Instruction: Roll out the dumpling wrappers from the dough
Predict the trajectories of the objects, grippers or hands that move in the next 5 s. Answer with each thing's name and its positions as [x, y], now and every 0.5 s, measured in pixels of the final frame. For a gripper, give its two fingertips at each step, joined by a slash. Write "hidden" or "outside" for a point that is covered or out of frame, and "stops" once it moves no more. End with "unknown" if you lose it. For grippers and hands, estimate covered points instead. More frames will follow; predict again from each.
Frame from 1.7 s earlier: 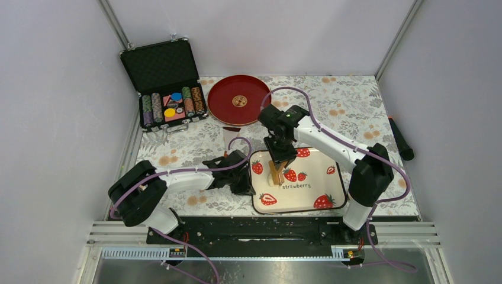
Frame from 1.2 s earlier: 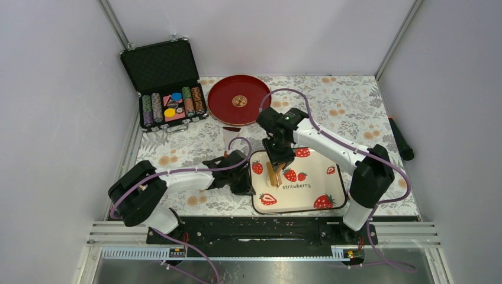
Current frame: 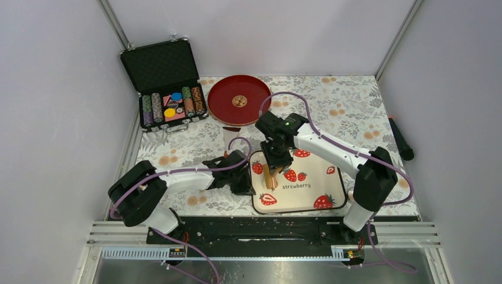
robot's right gripper: [271, 176]/[278, 174] [271, 174]/[278, 173] [270, 174]/[277, 173] [265, 176]/[272, 175] [263, 174]/[270, 174] [265, 172]/[272, 171] [270, 164]/[277, 163] [269, 163]/[276, 162] [273, 171]/[280, 169] [273, 173]/[279, 171] [278, 172]/[284, 171]

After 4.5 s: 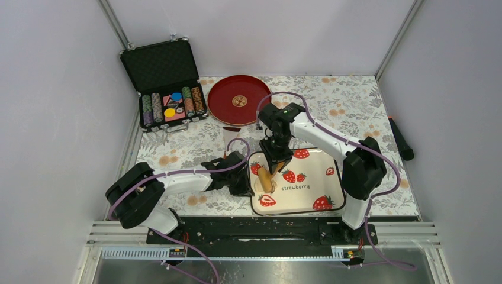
wooden dough roller: [271, 175] [274, 174] [276, 173] [279, 172] [281, 172] [289, 171] [300, 170] [310, 169] [297, 166] [280, 168] [278, 173]
robot's right gripper: [273, 173]/[279, 171] [278, 173]/[284, 171] [280, 172]/[287, 171] [282, 172]/[290, 171] [285, 171]/[294, 171] [288, 170]/[297, 170] [317, 170]/[326, 169] [320, 170]/[327, 168] [296, 155]/[304, 154] [277, 168]/[284, 166] [277, 172]/[284, 170]

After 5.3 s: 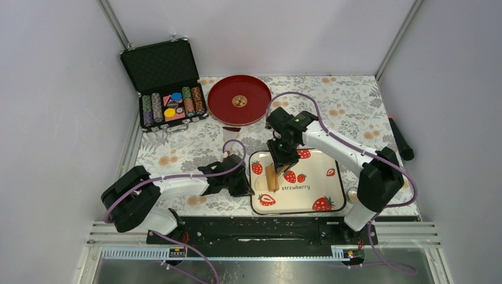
wooden dough roller: [277, 173] [278, 173] [280, 173] [282, 173] [283, 173] [285, 172] [298, 174] [315, 175] [303, 171] [275, 167] [270, 171]
robot's right gripper: [279, 172]/[285, 170] [281, 173]/[288, 171] [283, 172]/[290, 171] [284, 172]/[291, 171] [286, 171]/[293, 170] [288, 172]/[295, 171] [293, 171]/[300, 170] [325, 177]/[332, 174] [299, 160]/[306, 158] [274, 162]/[281, 161] [270, 169]/[276, 171]

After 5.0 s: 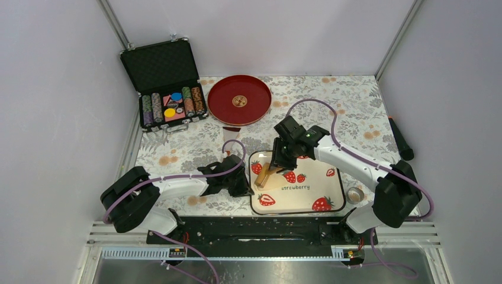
strawberry-print tray: [296, 181] [296, 181] [296, 181] [292, 180] [281, 171] stops
piece of pale dough: [269, 181] [269, 181] [269, 181] [265, 181] [258, 178] stops
robot's right gripper: [269, 169]/[276, 171] [271, 170]/[277, 172] [276, 169]/[283, 171] [280, 171]/[286, 175] [273, 164]/[280, 168] [265, 168]/[272, 171] [264, 172]/[271, 175] [262, 173]/[268, 176] [262, 173]/[268, 177] [263, 174]/[269, 178] [260, 171]/[265, 175]

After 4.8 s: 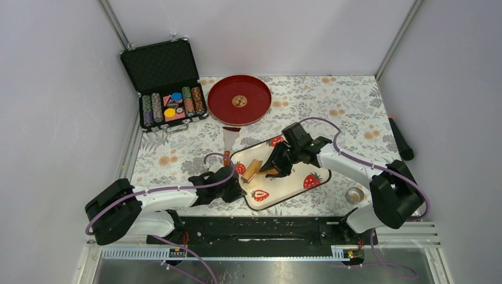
wooden dough roller: [260, 171] [264, 166] [269, 164] [276, 167] [279, 169] [284, 171] [279, 168] [262, 169] [256, 174] [255, 174] [262, 164]
robot's right gripper: [262, 173]/[267, 177] [259, 170]/[264, 174] [272, 161]/[278, 164] [274, 167]/[281, 169] [279, 169]/[286, 172] [285, 171]/[292, 173] [280, 159]/[287, 160] [260, 170]/[267, 169] [257, 175]/[263, 173] [256, 174]/[262, 172] [263, 158]/[270, 157]

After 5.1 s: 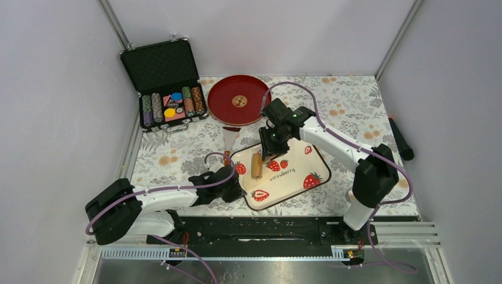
wooden dough roller: [264, 162] [266, 166] [268, 165] [270, 164] [273, 163] [279, 161] [300, 141] [314, 129] [320, 126] [317, 126] [314, 126]
robot's right gripper: [263, 160]/[270, 158] [266, 163]/[272, 162] [270, 163]/[277, 163] [272, 163]/[279, 163] [278, 162]/[285, 162] [283, 159]/[290, 159] [298, 136]/[305, 137] [322, 123]/[326, 128] [324, 122]/[327, 127] [330, 123]/[345, 137] [338, 138]/[357, 152]

